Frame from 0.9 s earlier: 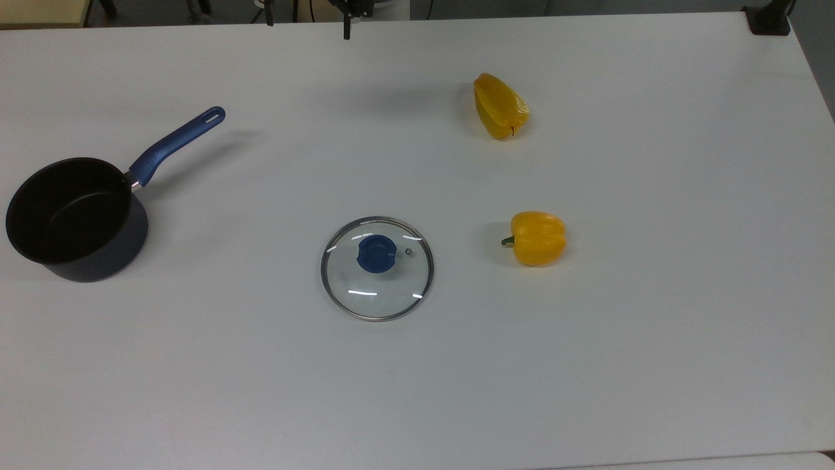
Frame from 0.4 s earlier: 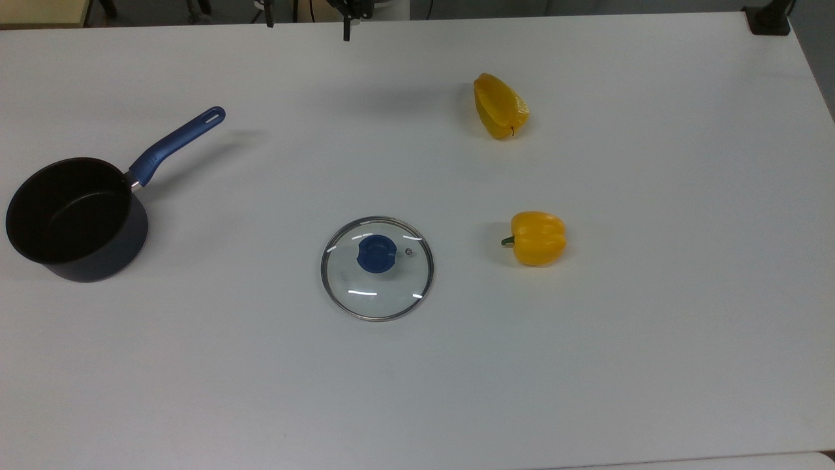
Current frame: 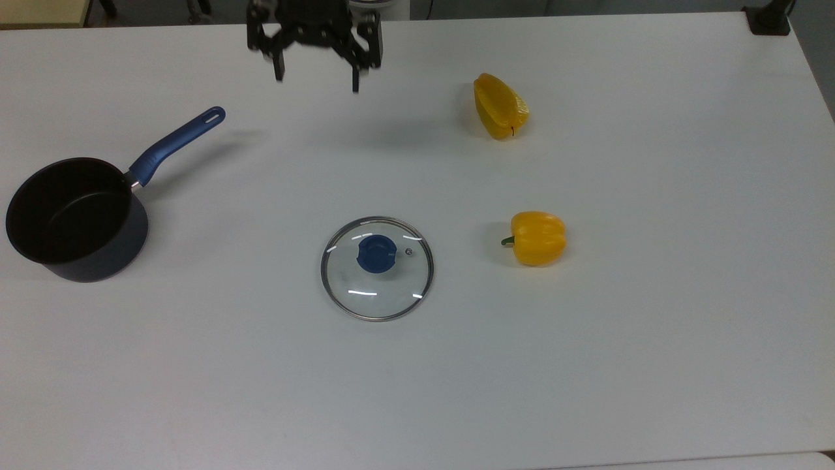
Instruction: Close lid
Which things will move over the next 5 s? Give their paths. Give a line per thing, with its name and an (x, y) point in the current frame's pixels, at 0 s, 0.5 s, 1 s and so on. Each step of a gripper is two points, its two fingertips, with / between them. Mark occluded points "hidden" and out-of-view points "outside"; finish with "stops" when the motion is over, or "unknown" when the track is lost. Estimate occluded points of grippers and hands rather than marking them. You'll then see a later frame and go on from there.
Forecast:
glass lid with blue knob: (377, 268) (377, 268) (377, 268) (377, 268) (375, 268) (374, 269) (357, 251) (228, 211) (127, 203) (70, 200) (67, 204)
gripper: (283, 79)/(351, 88) (304, 174)/(369, 180) (323, 226)/(384, 230) (346, 251)/(405, 252) (351, 258)/(397, 259) (354, 260)/(396, 261) (341, 241)/(379, 245) (209, 186)/(251, 196) (83, 170)/(125, 183) (40, 175)/(78, 189) (48, 183)/(84, 196)

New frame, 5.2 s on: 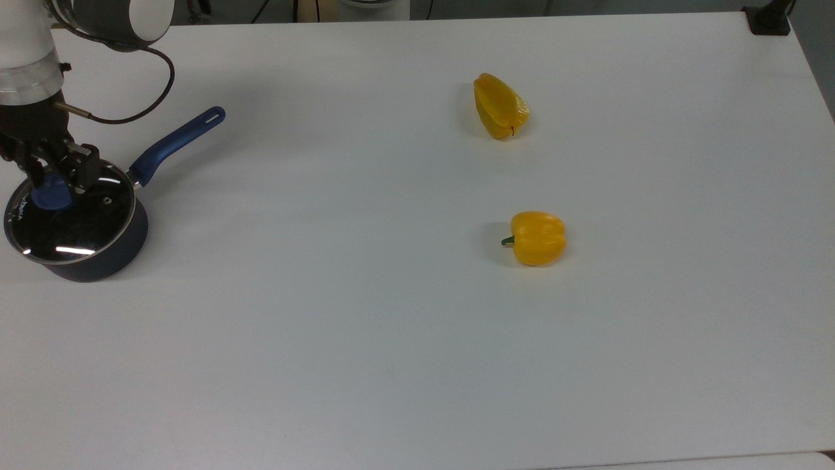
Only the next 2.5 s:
gripper: (45, 190)/(81, 203) (40, 191)/(75, 205) (30, 183)/(86, 204) (51, 149)/(119, 167) (222, 101)/(296, 108) unknown

